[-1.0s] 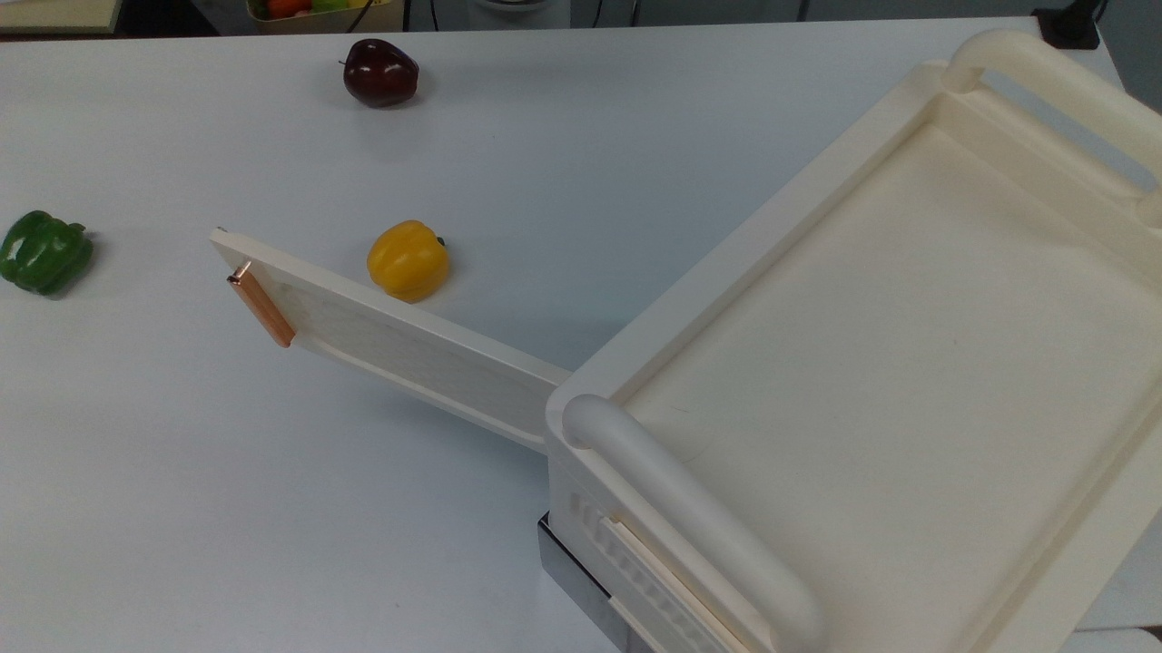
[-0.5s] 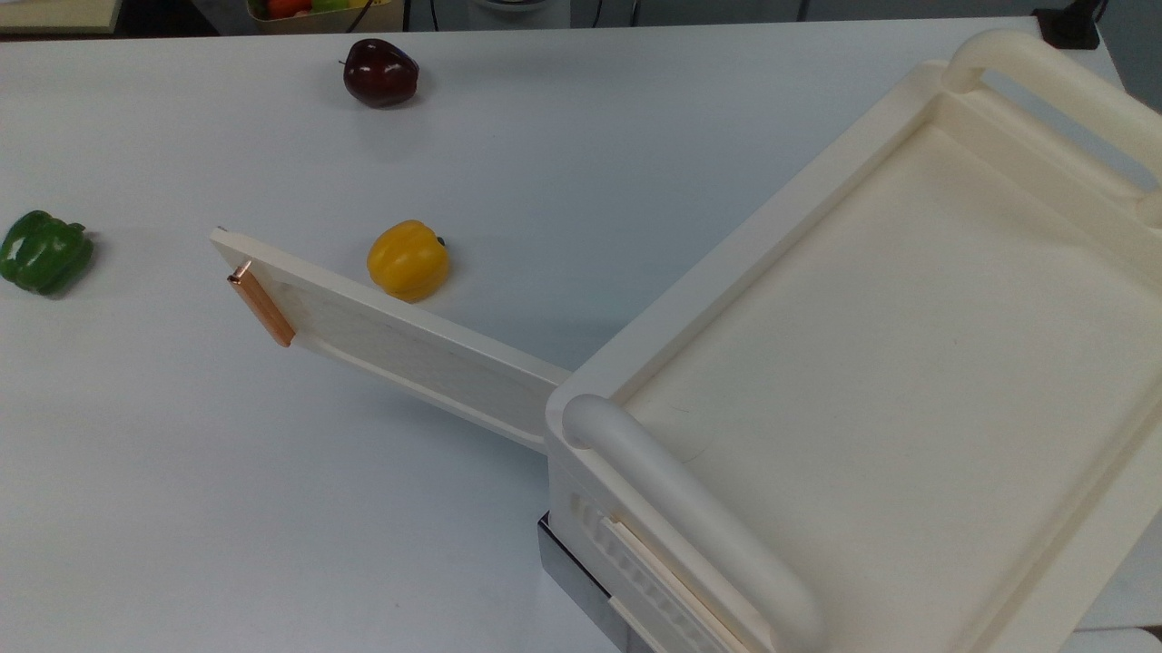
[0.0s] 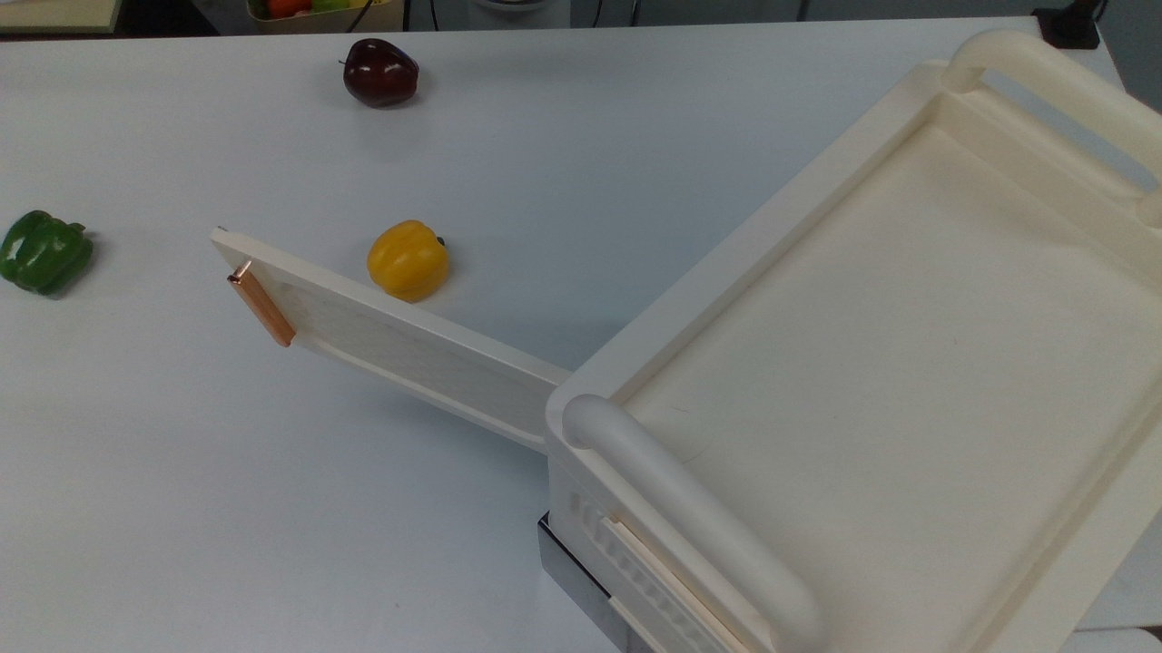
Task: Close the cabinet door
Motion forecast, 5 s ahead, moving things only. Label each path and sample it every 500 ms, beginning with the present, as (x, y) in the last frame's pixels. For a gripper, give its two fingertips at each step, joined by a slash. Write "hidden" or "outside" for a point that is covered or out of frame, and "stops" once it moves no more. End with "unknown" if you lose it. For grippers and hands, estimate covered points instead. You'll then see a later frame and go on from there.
white cabinet door with copper handle: (410, 348) (410, 348) (410, 348) (410, 348) (410, 348) (410, 348) (426, 330) (474, 283) (529, 251) (612, 244) (699, 251)
gripper: outside outside outside (220, 49)/(233, 52) (183, 177)/(184, 178) (166, 289)/(167, 289) (224, 289)/(225, 290) (344, 203)/(345, 203) (428, 186)/(429, 186) (583, 183)/(583, 183) (719, 200)/(720, 200)

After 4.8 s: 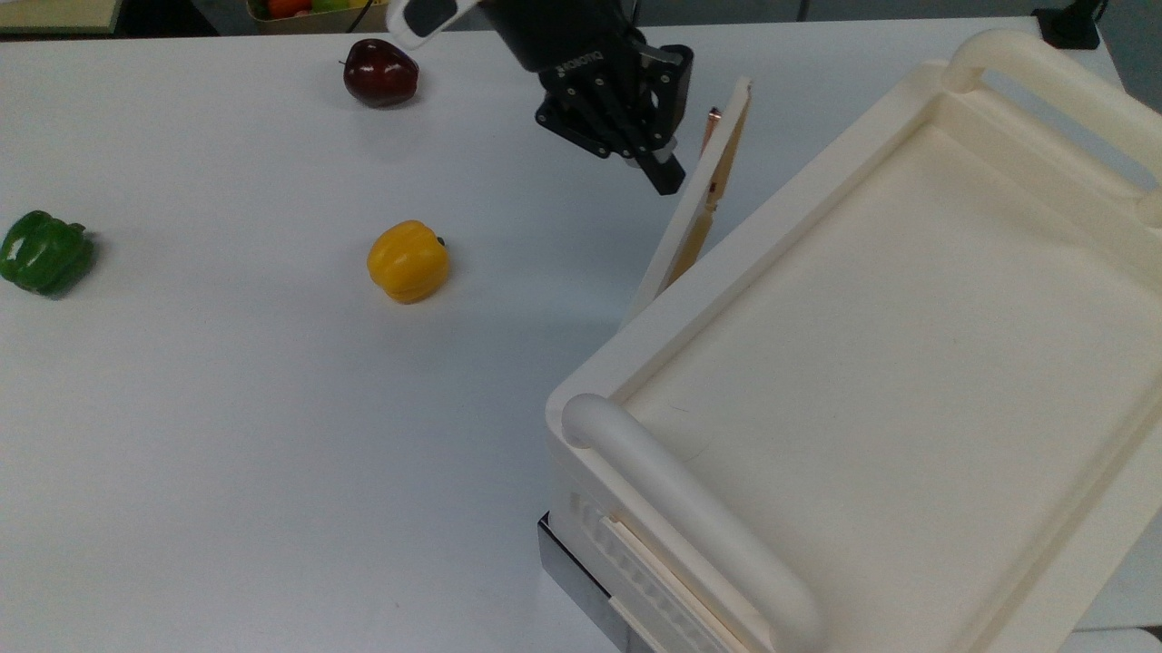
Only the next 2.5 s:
white cabinet door with copper handle: (677, 245) (728, 259) hidden hidden hidden hidden
gripper: (671, 187)/(672, 187) (765, 230)/(766, 230) (789, 242)/(790, 242) (760, 251)/(761, 251) (617, 184)/(619, 183) (494, 114)/(495, 114)

